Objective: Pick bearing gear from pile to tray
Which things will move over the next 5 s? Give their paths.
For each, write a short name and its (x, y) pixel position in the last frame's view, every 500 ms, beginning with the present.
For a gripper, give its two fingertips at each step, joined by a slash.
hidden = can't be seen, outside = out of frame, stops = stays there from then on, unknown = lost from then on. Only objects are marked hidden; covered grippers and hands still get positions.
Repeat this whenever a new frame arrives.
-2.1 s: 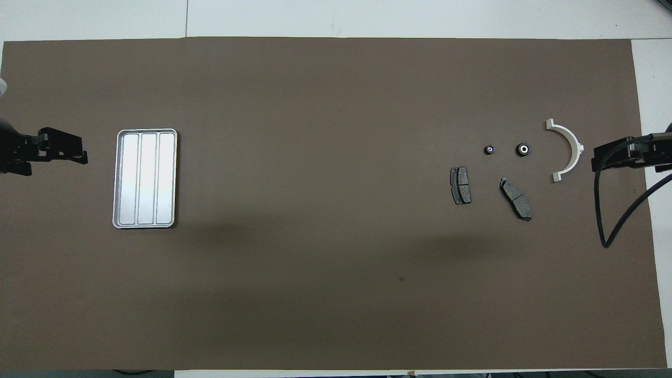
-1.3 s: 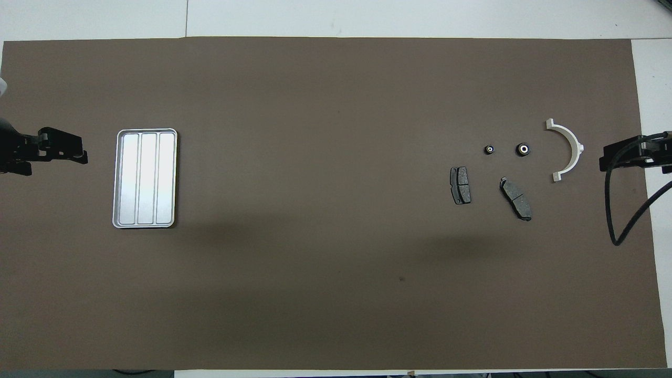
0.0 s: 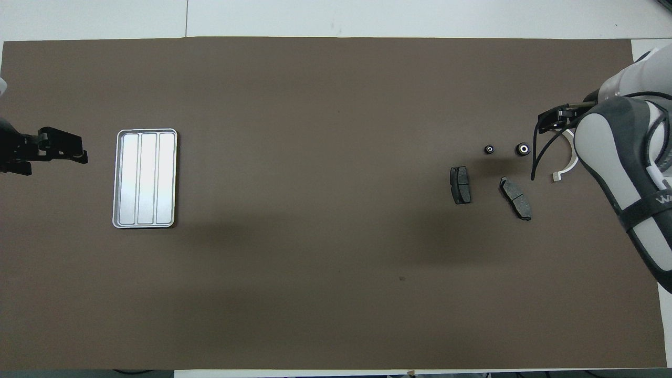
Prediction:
robot's left gripper: (80, 157)/(27, 168) (80, 157)/(27, 168) (83, 158)/(30, 169) (85, 161)/(32, 172) (95, 163)/(42, 173) (111, 165)/(59, 174) (117, 168)/(66, 178) (123, 167)/(73, 179) (130, 166)/(81, 180) (144, 167)/(98, 183) (153, 168)/(108, 185)
robot's right gripper: (585, 128)/(543, 128) (556, 132)/(518, 132) (549, 141)/(513, 143) (545, 149)/(511, 152) (541, 149)/(512, 151) (532, 150)/(518, 151) (531, 147)/(518, 148) (532, 125)/(518, 127) (454, 127)/(439, 127) (373, 162)/(357, 160) (340, 172)/(326, 170)

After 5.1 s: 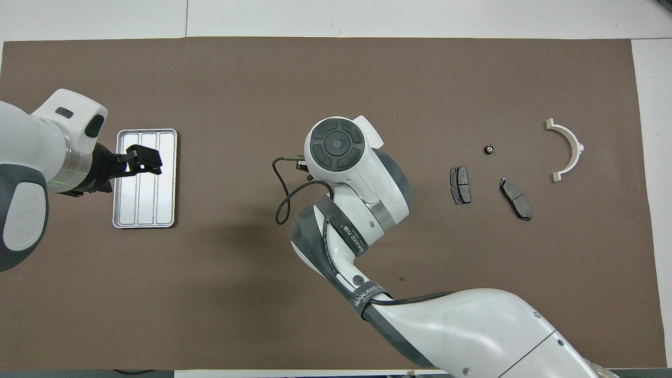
robot's left gripper: (156, 168)/(110, 185) (162, 164)/(117, 182) (168, 165)/(125, 184) (170, 161)/(127, 181) (221, 153)/(182, 176) (307, 138)/(270, 159) (348, 148)/(314, 166) (345, 166)/(313, 182) stops
robot's right gripper: (338, 172)/(324, 170) (332, 179)/(319, 177) (338, 181)/(323, 179) (358, 169)/(325, 165) (452, 120)/(418, 120) (522, 111)/(487, 115) (504, 123)/(474, 127) (500, 143)/(471, 147) (512, 150)/(483, 155) stops

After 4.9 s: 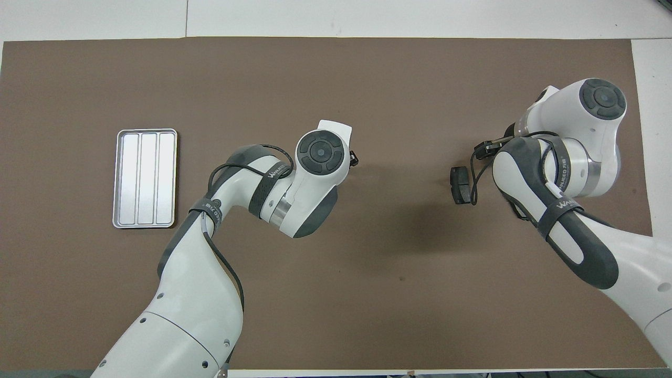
larger black bearing gear: hidden hidden hidden hidden (209, 153) (157, 149) (132, 152) (136, 160) (139, 162) (139, 162) hidden
smaller black bearing gear: (489, 149) hidden hidden hidden hidden hidden hidden hidden hidden hidden (332, 193)
robot's left gripper: (343, 167)/(315, 184) (340, 169)/(318, 183) (334, 173)/(322, 180) (303, 163)/(291, 171) (216, 148)/(202, 154) (162, 145)/(148, 149) (137, 148)/(123, 151) (143, 158)/(129, 161) (146, 158)/(130, 162) (155, 147)/(117, 155) (202, 141)/(164, 155)
robot's right gripper: (509, 149)/(480, 155) (507, 149)/(479, 154) (502, 148)/(480, 152) (496, 148)/(487, 150) (491, 140)/(482, 141) (423, 143)/(412, 143) (354, 179)/(344, 179) (333, 191)/(323, 191) (336, 192)/(327, 192) (342, 193)/(327, 192) (372, 170)/(342, 166)

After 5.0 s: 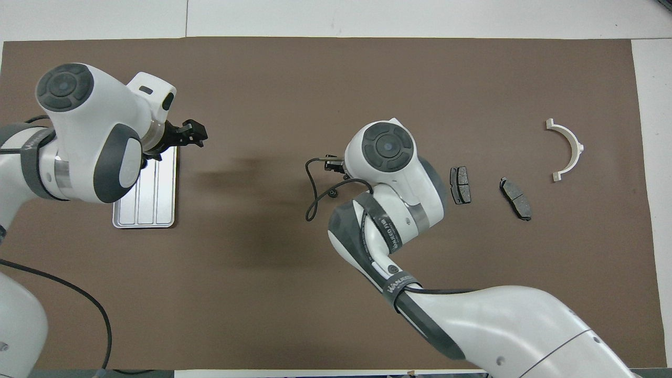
smaller black bearing gear: (332, 193) (332, 193) hidden hidden hidden hidden hidden hidden hidden hidden (221, 161)
robot's left gripper: (201, 141)/(163, 155) (277, 155)/(241, 173) (342, 172)/(308, 190) (347, 181)/(315, 198) (349, 174)/(318, 192) (346, 178)/(318, 195) (344, 180)/(319, 195) (340, 184)/(328, 191) (338, 184)/(330, 189) (299, 163)/(290, 168) (224, 157)/(214, 160)
robot's right gripper: (371, 170)/(341, 167) (454, 133)/(420, 131) (583, 138)/(533, 141) (630, 170)/(574, 173) (635, 172)/(579, 174) (637, 176)/(582, 177) (640, 176)/(585, 177) (641, 177)/(586, 177) (650, 177)/(593, 177) stops

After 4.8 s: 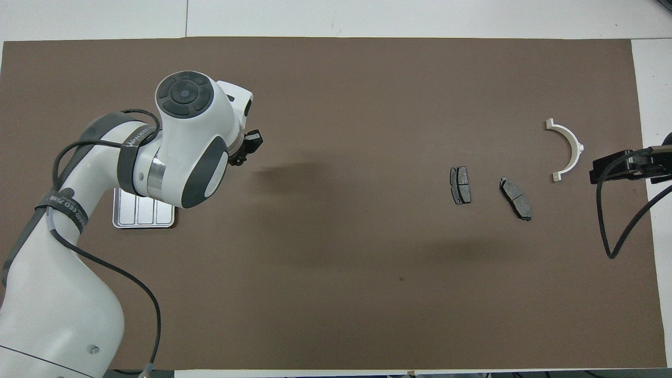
smaller black bearing gear: (238, 161) (181, 162) (156, 172) (156, 184) (158, 193) stops
robot's left gripper: (244, 155)/(234, 159) (184, 158)/(174, 161) (156, 169)/(146, 170) (161, 183)/(152, 185) (162, 188)/(153, 189) (160, 177)/(126, 183) (102, 162)/(55, 171) (80, 168)/(28, 178) (94, 160)/(43, 168) (89, 164)/(36, 173) (88, 165)/(35, 174)

